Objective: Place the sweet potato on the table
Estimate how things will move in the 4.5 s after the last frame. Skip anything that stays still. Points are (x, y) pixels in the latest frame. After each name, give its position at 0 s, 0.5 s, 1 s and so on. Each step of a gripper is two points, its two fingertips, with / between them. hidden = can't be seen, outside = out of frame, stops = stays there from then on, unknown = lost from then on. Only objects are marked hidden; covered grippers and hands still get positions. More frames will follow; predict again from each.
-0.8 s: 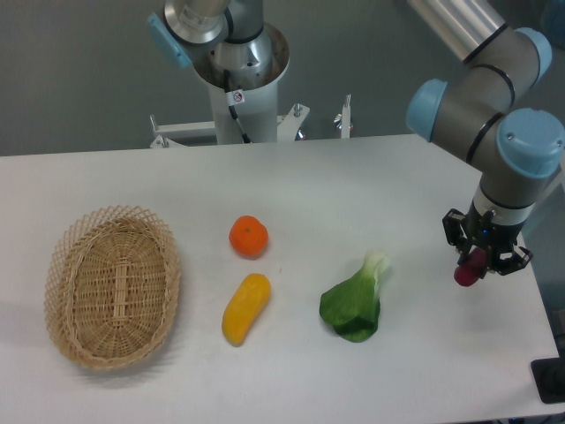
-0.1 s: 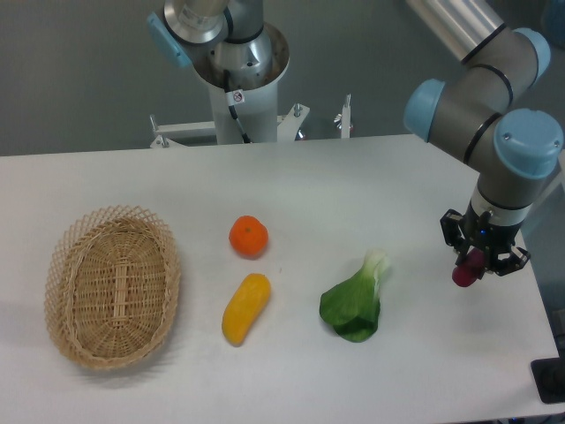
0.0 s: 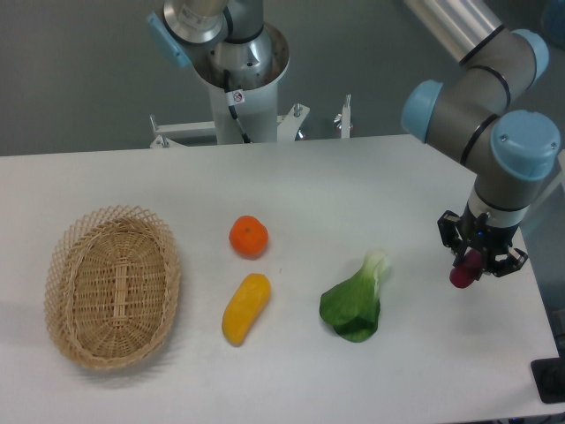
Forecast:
purple sweet potato: (471, 264) (443, 276) (389, 301) (350, 276) (313, 252) (290, 237) stops
gripper: (477, 272)/(464, 264) (447, 283)/(434, 275) (395, 309)/(382, 300) (343, 283)/(332, 275) (323, 260)/(308, 247) (331, 267)/(305, 243) (363, 279)/(325, 249) (422, 274)/(380, 245) (475, 280)/(431, 248) (494, 278)/(450, 246)

